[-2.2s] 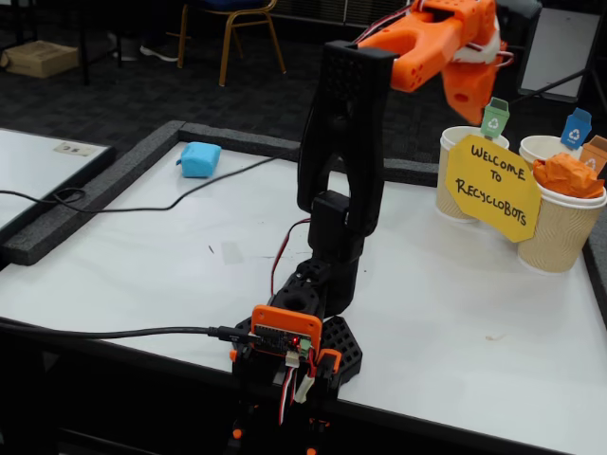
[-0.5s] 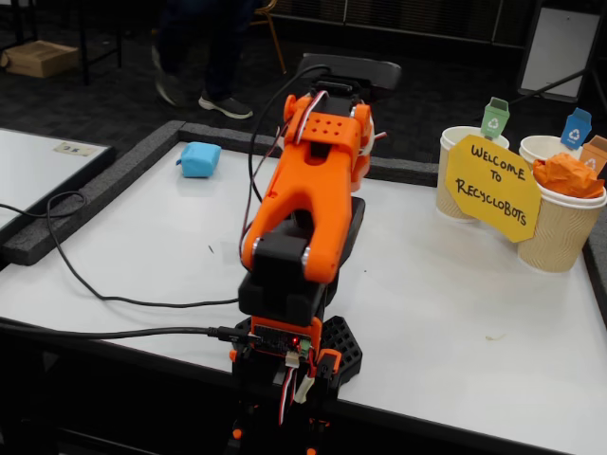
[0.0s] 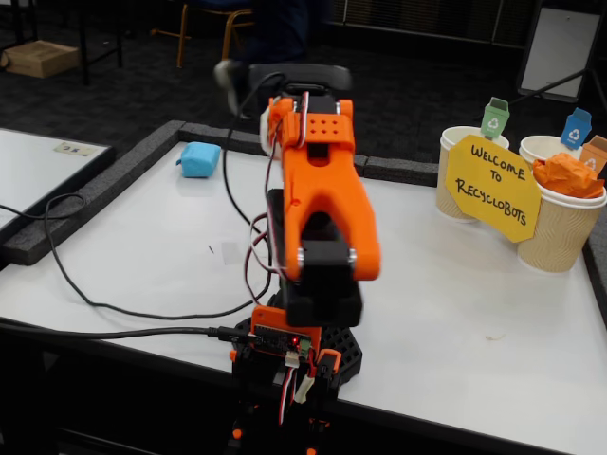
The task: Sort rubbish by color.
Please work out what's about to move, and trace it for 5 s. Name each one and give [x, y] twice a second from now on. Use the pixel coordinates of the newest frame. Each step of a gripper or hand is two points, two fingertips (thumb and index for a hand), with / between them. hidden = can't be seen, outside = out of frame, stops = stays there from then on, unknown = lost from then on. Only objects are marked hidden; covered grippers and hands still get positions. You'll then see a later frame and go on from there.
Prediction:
gripper: [298, 193]/[298, 193] [252, 201]/[252, 201] [241, 154]/[241, 154] [216, 122]/[216, 122] [181, 137]/[181, 136] [184, 143]/[184, 142] [214, 137]/[214, 135] [211, 151]/[210, 150] [196, 144]/[195, 144] [192, 135]/[175, 129] [221, 135]/[196, 125]

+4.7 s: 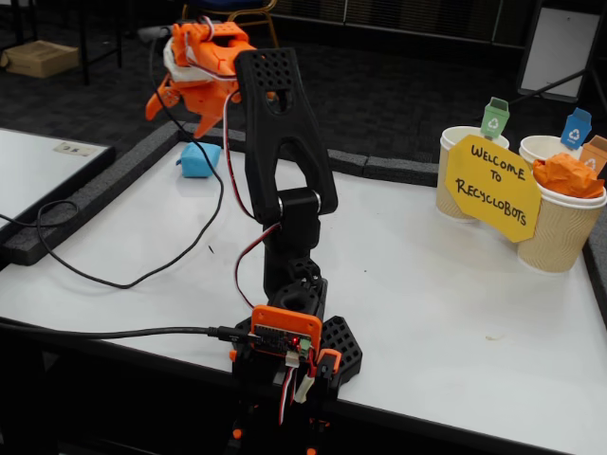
blue crumpled paper: [199, 159] [199, 159] [199, 159] [207, 159] [210, 158] [232, 128] [266, 74] [300, 26] [344, 78] [393, 116] [434, 124]
gripper: [196, 135]/[171, 125] [223, 142]/[197, 133] [222, 167]/[199, 161] [218, 168]/[209, 165] [219, 169]/[214, 167] [228, 146]/[223, 143] [293, 95]/[291, 90] [312, 43]/[310, 37] [325, 100]/[325, 93] [376, 135]/[376, 128] [419, 137]/[421, 130]

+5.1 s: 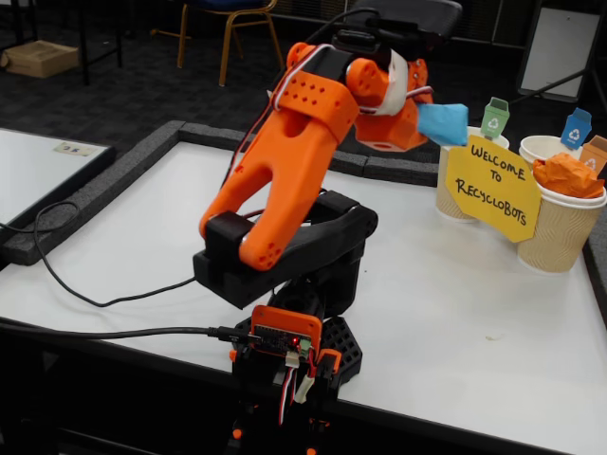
blue crumpled paper: [442, 124] [447, 123] [466, 119] [505, 110] [544, 100] [564, 110] [568, 125] [569, 123] [570, 122] hidden hidden
human hand: outside outside outside outside outside [2, 83]/[2, 49] [4, 59]/[8, 6] [6, 54]/[10, 4] [5, 60]/[7, 18] [2, 74]/[1, 40] outside
gripper: [426, 140]/[428, 133] [438, 138]/[440, 131] [445, 127]/[446, 120] [488, 122]/[489, 116] [527, 113]/[529, 107] [549, 119]/[551, 114] [550, 132]/[552, 126] [554, 125]/[559, 111] [554, 125]/[562, 103] [548, 130]/[550, 124] [474, 85]/[474, 85]

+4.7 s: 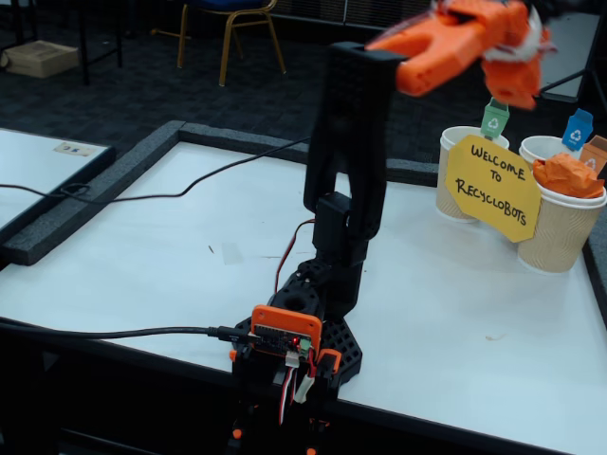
gripper: [530, 101]/[530, 100] [441, 84]/[441, 84] [365, 113]/[365, 113] [282, 128]/[282, 128] [252, 126]/[252, 126] [243, 128]/[243, 128] [332, 134]/[332, 134] [416, 160]/[416, 160] [458, 180]/[458, 180] [400, 157]/[400, 157] [359, 162]/[359, 162]

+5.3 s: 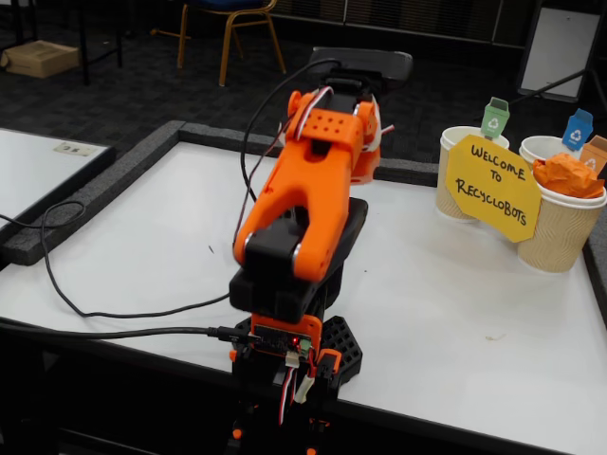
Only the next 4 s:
gripper: [364, 173]/[364, 172] [374, 173]/[374, 173] [359, 221]/[359, 221] [352, 242]/[352, 242] [347, 253]/[348, 252] stops

